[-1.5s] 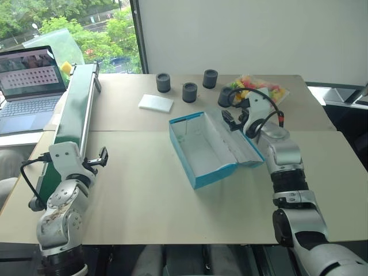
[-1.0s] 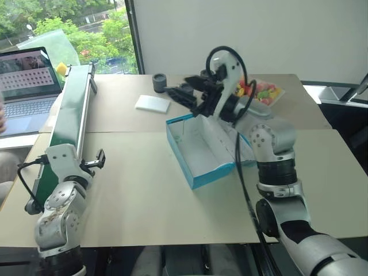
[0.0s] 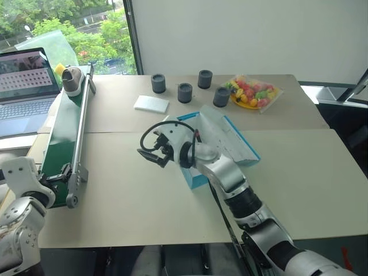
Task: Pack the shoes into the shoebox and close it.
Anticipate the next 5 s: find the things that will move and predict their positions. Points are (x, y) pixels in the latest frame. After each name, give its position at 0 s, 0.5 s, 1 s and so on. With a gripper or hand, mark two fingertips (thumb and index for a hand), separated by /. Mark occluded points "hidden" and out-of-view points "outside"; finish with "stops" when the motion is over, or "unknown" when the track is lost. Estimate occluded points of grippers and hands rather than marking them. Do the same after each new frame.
grey shoe with white sole: (72, 81) (69, 95) (65, 109) (61, 127) (57, 152) (56, 166) (58, 173) (67, 173) (102, 150) (137, 127) (149, 123)
blue shoebox with hinged lid: (208, 148) (208, 148) (208, 148) (207, 150) (202, 155) (201, 157) (201, 158) (202, 158) (202, 157) (201, 155) (203, 153)
left gripper: (36, 166)/(69, 164) (36, 166)/(69, 164) (36, 165)/(69, 164) (36, 165)/(70, 164) (36, 166)/(69, 166) (39, 169)/(65, 170) (46, 169)/(61, 169) (56, 166)/(63, 166) (91, 145)/(97, 145) (125, 124)/(131, 125) (138, 121)/(144, 122)
right gripper: (137, 150)/(154, 132) (137, 148)/(154, 130) (138, 145)/(155, 129) (138, 144)/(156, 128) (137, 144)/(155, 128) (139, 142)/(157, 127) (143, 141)/(161, 126) (146, 139)/(163, 126) (153, 133)/(164, 129) (160, 128)/(164, 131) (162, 123)/(166, 128)

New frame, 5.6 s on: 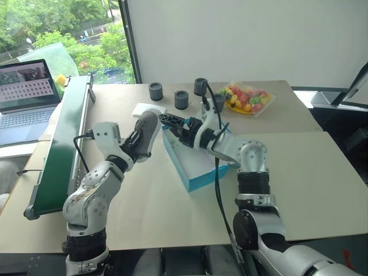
grey shoe with white sole: (145, 136) (149, 134) (151, 132) (148, 133) (148, 132) (147, 135) (146, 138) (147, 138) (149, 137) (155, 132) (156, 129)
left gripper: (135, 131)/(141, 132) (139, 129)/(144, 130) (141, 127)/(147, 129) (138, 127)/(144, 129) (137, 127)/(143, 128) (137, 130)/(143, 131) (136, 132)/(142, 134) (137, 133)/(143, 135) (139, 132)/(144, 134) (145, 129)/(151, 130) (145, 128)/(152, 129)
right gripper: (159, 117)/(163, 123) (154, 123)/(159, 129) (153, 128)/(158, 133) (157, 121)/(163, 128) (159, 122)/(163, 127) (157, 120)/(161, 125) (155, 119)/(160, 124) (153, 120)/(158, 126) (152, 127)/(158, 132) (153, 129)/(158, 134) (155, 126)/(159, 131)

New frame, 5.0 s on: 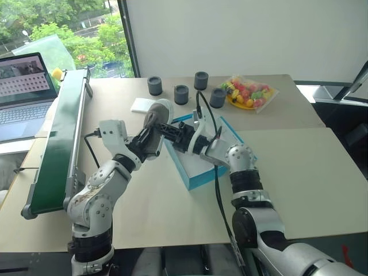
grey shoe with white sole: (156, 129) (158, 125) (169, 117) (190, 131) (204, 148) (202, 151) (202, 152) hidden hidden hidden hidden
grey shoe with white sole: hidden hidden hidden hidden hidden hidden hidden hidden (71, 75) (69, 86) (65, 99)
left gripper: (145, 128)/(152, 129) (144, 130)/(155, 132) (145, 142)/(157, 149) (148, 169)/(158, 178) (153, 169)/(162, 178) (145, 160)/(155, 169) (107, 149)/(123, 152) (75, 162)/(100, 163) (44, 175)/(76, 174) (36, 178)/(70, 177) (35, 178)/(68, 177)
right gripper: (155, 126)/(159, 131) (158, 124)/(160, 128) (169, 116)/(171, 120) (189, 129)/(191, 132) (198, 139)/(202, 140) (187, 122)/(193, 120) (172, 114)/(181, 107) (160, 145)/(168, 129) (148, 176)/(155, 151) (145, 175)/(153, 151) (146, 173)/(156, 150)
human hand: outside outside outside outside outside outside outside outside (68, 72)/(79, 68) (1, 150)/(3, 154) (1, 147)/(4, 151)

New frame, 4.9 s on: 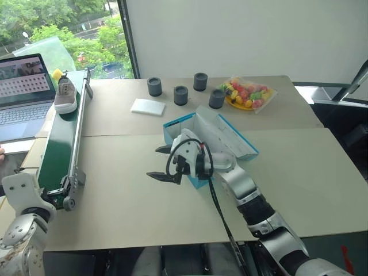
grey shoe with white sole: (66, 96) (62, 110) (58, 127) (54, 147) (50, 163) (49, 159) (135, 125) (167, 126) (159, 124) (151, 121) (168, 118)
left gripper: (35, 179)/(67, 178) (37, 177)/(69, 175) (35, 178)/(67, 177) (35, 181)/(67, 180) (35, 181)/(65, 182) (38, 177)/(62, 174) (119, 151)/(141, 148) (148, 147)/(170, 151) (138, 146)/(163, 151) (129, 144)/(156, 150) (136, 148)/(161, 156)
right gripper: (146, 174)/(155, 151) (147, 171)/(157, 149) (147, 170)/(158, 148) (148, 171)/(159, 150) (150, 170)/(161, 149) (151, 166)/(163, 145) (147, 126)/(152, 129) (150, 121)/(162, 128) (152, 122)/(160, 127) (154, 123)/(158, 127) (172, 118)/(175, 120)

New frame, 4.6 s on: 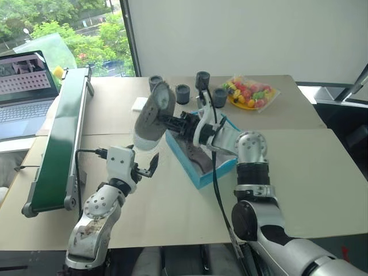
grey shoe with white sole: (201, 152) (202, 149) (202, 147) (204, 145) (206, 143) (206, 143) (209, 143) (210, 143) (207, 143) (210, 142) (204, 142)
grey shoe with white sole: (154, 116) (172, 119) (189, 121) (202, 127) (193, 143) (191, 147) (193, 148) (196, 148) (194, 148) (196, 148) (191, 148)
left gripper: (132, 145)/(159, 152) (136, 149)/(162, 157) (140, 153)/(165, 162) (144, 155)/(167, 166) (144, 153)/(169, 164) (147, 152)/(171, 162) (147, 152)/(171, 162) (151, 150)/(174, 161) (154, 156)/(174, 171) (148, 171)/(163, 191) (151, 167)/(165, 188)
right gripper: (159, 117)/(162, 121) (175, 118)/(178, 120) (192, 119)/(195, 119) (203, 124)/(206, 122) (193, 141)/(196, 138) (187, 144)/(191, 140) (190, 130)/(196, 126) (227, 148)/(231, 144) (243, 182)/(247, 179) (233, 167)/(236, 170) (240, 169)/(242, 171)

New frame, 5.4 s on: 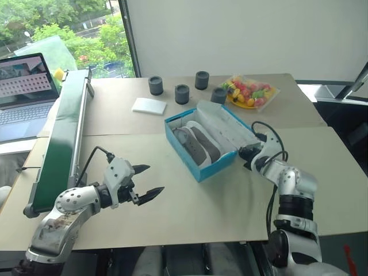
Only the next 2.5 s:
grey shoe with white sole: (206, 141) (206, 137) (197, 135) hidden hidden hidden
grey shoe with white sole: (192, 147) (194, 144) (183, 140) hidden hidden hidden
blue shoebox with hinged lid: (207, 141) (208, 135) (195, 131) (192, 146) stops
left gripper: (150, 166)/(164, 187) (149, 165)/(164, 185) (149, 166)/(164, 185) (148, 166)/(164, 185) (145, 168)/(162, 186) (142, 168)/(160, 185)
right gripper: (238, 151)/(241, 150) (236, 136)/(239, 133) (227, 109)/(230, 106) (191, 121)/(196, 118) (169, 127)/(175, 116) (173, 136)/(175, 121)

